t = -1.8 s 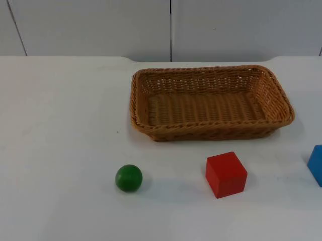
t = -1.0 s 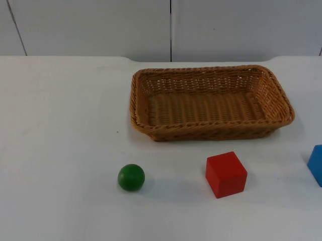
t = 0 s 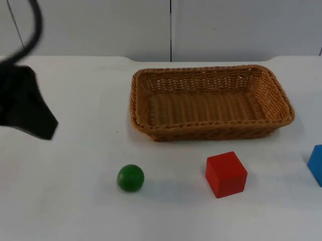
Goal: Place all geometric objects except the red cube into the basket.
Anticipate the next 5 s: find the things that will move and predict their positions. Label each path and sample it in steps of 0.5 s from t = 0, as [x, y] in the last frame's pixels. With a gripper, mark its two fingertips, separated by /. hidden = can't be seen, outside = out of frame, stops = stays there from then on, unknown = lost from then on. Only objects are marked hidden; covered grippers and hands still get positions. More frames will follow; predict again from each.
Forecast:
green ball: [131, 178] [132, 179] [131, 178] [131, 179] [130, 181] [127, 138] [137, 93] [172, 76] [184, 88] [193, 106] [211, 116]
left gripper: [0, 124]/[51, 139] [65, 155]/[123, 173] [102, 163]/[154, 181] [106, 176]/[155, 194] [114, 182]/[146, 193] [112, 141]/[143, 151] [122, 96]/[153, 106] [159, 77]/[186, 86] [165, 86]/[198, 99] [161, 100]/[203, 116] [153, 65]/[203, 80]

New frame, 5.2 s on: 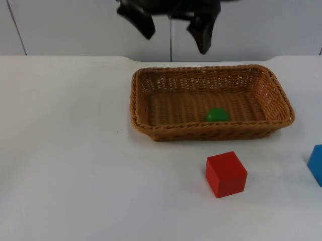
green ball: [217, 118] [232, 118] [236, 118] stops
blue cube: [321, 165] [321, 165] [321, 165] [321, 165] [321, 165] [321, 165] [321, 165] [321, 165] [321, 165] hidden [319, 74]
left gripper: [149, 39]/[203, 54] [105, 30]/[169, 48] [31, 70]/[101, 83] outside outside outside outside outside outside outside outside
right gripper: outside outside outside outside outside outside outside outside [311, 168]/[321, 158] outside [313, 78]/[321, 68]

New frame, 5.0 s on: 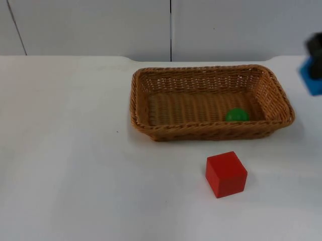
blue cube: [319, 74] [209, 67] [197, 98] [196, 103] stops
right gripper: [313, 78]/[321, 68] [196, 73]/[227, 63] [185, 96]/[216, 86] [176, 71]/[216, 62] outside outside outside outside outside outside outside

